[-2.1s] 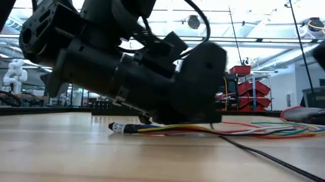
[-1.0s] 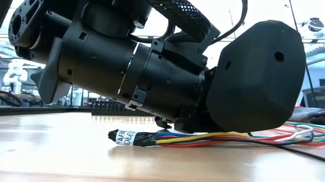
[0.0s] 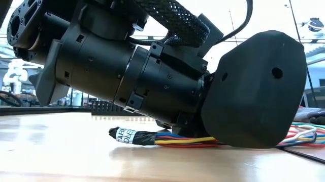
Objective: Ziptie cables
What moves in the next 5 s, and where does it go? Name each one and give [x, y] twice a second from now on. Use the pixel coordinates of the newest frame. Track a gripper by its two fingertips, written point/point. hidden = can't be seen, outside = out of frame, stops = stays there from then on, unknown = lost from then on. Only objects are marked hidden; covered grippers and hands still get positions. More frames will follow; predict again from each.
multicolored cable bundle: [226, 138] [226, 138] [226, 138] [226, 138] [226, 138] [226, 138] [224, 138] [222, 138] [217, 136] [215, 134] [219, 137]
black zip tie: [289, 151] [289, 151] [289, 151] [289, 152] [289, 152] [289, 151] [285, 150] [279, 149] [269, 135] [263, 121] [261, 121]
robot's left gripper: [267, 127]/[267, 127] [268, 125]/[268, 125] [268, 125]/[268, 125] [267, 123]/[267, 123] [266, 123]/[266, 123] [263, 118]/[263, 118] [259, 93]/[259, 93] [249, 78]/[249, 78] [237, 65]/[237, 65] [224, 60]/[224, 60] [240, 68]/[240, 68]
robot's right gripper: outside outside outside outside outside outside outside [283, 81]/[283, 81] [273, 37]/[273, 37] [309, 4]/[309, 4] [280, 40]/[280, 40]

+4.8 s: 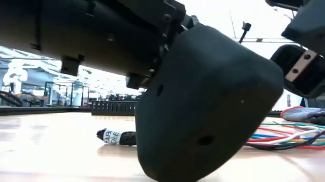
multicolored cable bundle: [218, 138] [219, 135] [219, 133] [219, 132] [217, 131] [213, 130] [213, 129] [213, 129] [213, 128] [212, 128] [211, 126]
black zip tie: [262, 124] [260, 117] [258, 110] [254, 106] [246, 103] [238, 99] [235, 98] [232, 97] [227, 96] [223, 94] [219, 92]
robot's left gripper: [239, 66]/[239, 66] [232, 68]/[232, 68] [227, 64]/[227, 64] [224, 64]/[224, 64] [214, 66]/[214, 66] [210, 69]/[210, 69] [209, 71]/[209, 71] [208, 71]/[208, 71] [206, 75]/[206, 75] [206, 75]/[206, 75] [204, 77]/[204, 77]
robot's right gripper: [289, 35]/[289, 35] [277, 46]/[277, 46] [262, 68]/[262, 68] [253, 68]/[253, 68] [245, 69]/[245, 69] [228, 64]/[228, 64] [231, 61]/[231, 61] [230, 64]/[230, 64] [224, 64]/[224, 64] [215, 57]/[215, 57] [218, 57]/[218, 57]

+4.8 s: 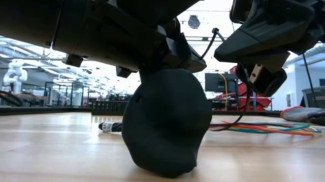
multicolored cable bundle: [212, 127] [210, 124] [208, 121] [208, 122] [208, 123] [209, 123] [210, 122] [212, 121] [218, 124] [224, 127] [229, 130]
black zip tie: [221, 94] [217, 91] [214, 89] [216, 90] [219, 92] [221, 92] [224, 92] [228, 92] [239, 94] [250, 97] [259, 99]
robot's left gripper: [205, 77]/[205, 77] [198, 75]/[198, 75] [199, 75]/[199, 75] [200, 73]/[200, 73] [200, 77]/[200, 77] [204, 77]/[204, 77] [205, 79]/[205, 79] [206, 75]/[206, 75] [225, 78]/[226, 81] [236, 76]/[237, 79] [241, 73]/[243, 76]
robot's right gripper: [215, 57]/[215, 57] [218, 57]/[218, 57] [218, 66]/[218, 66] [211, 68]/[211, 68] [222, 63]/[222, 63] [224, 67]/[224, 67] [221, 65]/[221, 65] [249, 66]/[249, 66] [252, 68]/[252, 68] [257, 82]/[257, 82] [258, 85]/[258, 85]

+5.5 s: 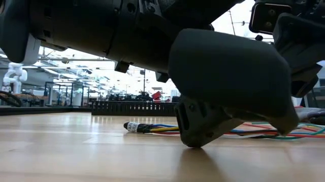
multicolored cable bundle: [229, 130] [228, 130] [228, 129] [227, 129] [226, 129] [226, 128] [224, 128] [222, 129] [223, 130] [223, 132] [218, 133]
black zip tie: [262, 99] [257, 97] [253, 95] [248, 97] [244, 99] [243, 99] [247, 98] [256, 96] [258, 97] [261, 98] [267, 96]
robot's left gripper: [242, 69]/[244, 71] [242, 64]/[251, 76] [235, 53]/[248, 75] [230, 47]/[240, 68] [226, 27]/[240, 45] [232, 34]/[234, 36] [237, 35]/[237, 35] [252, 26]/[252, 26] [250, 29]/[250, 29] [259, 24]/[259, 24] [261, 5]/[261, 5]
robot's right gripper: [250, 85]/[250, 85] [241, 87]/[241, 87] [241, 94]/[241, 94] [239, 98]/[239, 98] [240, 98]/[240, 98] [243, 98]/[243, 98] [260, 72]/[260, 72] [253, 61]/[253, 61] [258, 61]/[258, 61] [261, 70]/[261, 70] [273, 14]/[273, 14]

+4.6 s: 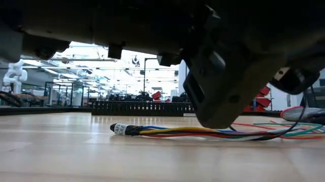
multicolored cable bundle: [223, 132] [216, 133] [212, 135] [212, 136] [212, 138] [212, 138] [212, 138] [212, 138] [211, 136] [209, 133] [209, 135]
black zip tie: [262, 99] [268, 95] [270, 95] [265, 98] [264, 100] [266, 100] [263, 102] [256, 107] [248, 108] [243, 103] [246, 110]
robot's left gripper: [263, 23]/[263, 23] [261, 6]/[261, 6] [265, 2]/[265, 2] [265, 10]/[265, 10] [263, 11]/[263, 11] [261, 12]/[261, 12] [261, 12]/[261, 12] [259, 27]/[259, 27] [256, 34]/[256, 34] [255, 31]/[255, 31] [259, 34]/[259, 34]
robot's right gripper: [265, 60]/[265, 60] [272, 18]/[272, 18] [267, 43]/[267, 43] [259, 48]/[259, 48] [263, 47]/[263, 47] [267, 47]/[267, 47] [252, 54]/[252, 54] [245, 52]/[245, 52] [230, 52]/[230, 52] [222, 41]/[222, 41] [240, 42]/[234, 57]

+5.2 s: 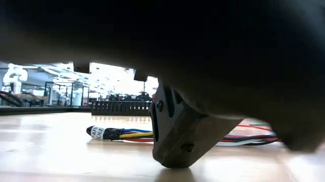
black zip tie: [247, 113] [245, 110] [248, 110] [250, 111] [243, 111] [234, 109] [232, 108] [238, 110] [244, 112] stops
robot's left gripper: [260, 34]/[260, 34] [261, 32]/[261, 32] [259, 34]/[259, 34] [258, 35]/[258, 35] [257, 40]/[257, 40] [255, 47]/[255, 47] [254, 48]/[254, 48] [268, 48]/[268, 48] [264, 53]/[264, 53] [270, 55]/[270, 55] [270, 55]/[270, 55]
robot's right gripper: [256, 39]/[245, 61] [273, 62]/[260, 82] [288, 55]/[270, 78] [267, 75]/[267, 76] [247, 67]/[247, 67] [230, 68]/[230, 68] [227, 60]/[227, 60] [262, 34]/[251, 52] [298, 79]/[276, 102] [256, 26]/[245, 49] [240, 25]/[233, 42]

